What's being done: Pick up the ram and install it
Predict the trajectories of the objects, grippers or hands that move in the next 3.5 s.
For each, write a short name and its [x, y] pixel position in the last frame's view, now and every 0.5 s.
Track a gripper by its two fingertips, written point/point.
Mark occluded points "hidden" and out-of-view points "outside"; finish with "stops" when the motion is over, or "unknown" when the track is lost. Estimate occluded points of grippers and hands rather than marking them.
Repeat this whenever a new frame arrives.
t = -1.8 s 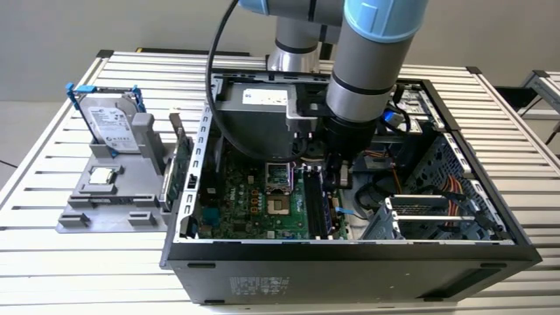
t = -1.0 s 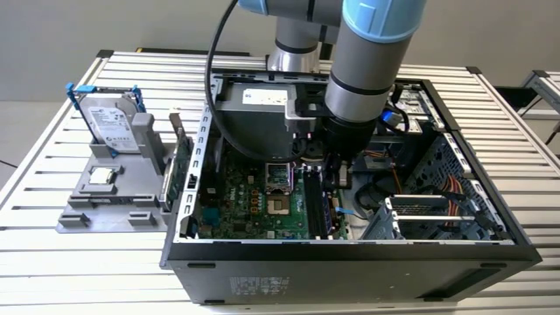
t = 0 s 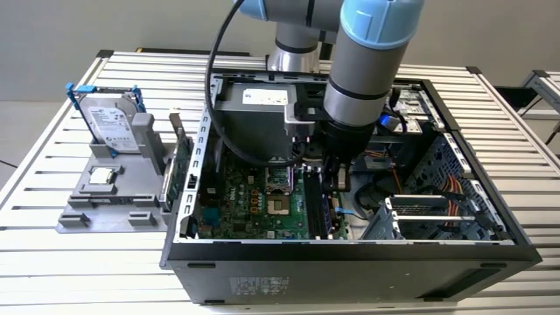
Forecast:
gripper: [326, 193]/[326, 193] [327, 190]/[327, 190] [328, 186]/[328, 186] [329, 183]/[329, 183] [330, 180]/[330, 180] [332, 176]/[332, 176] stops

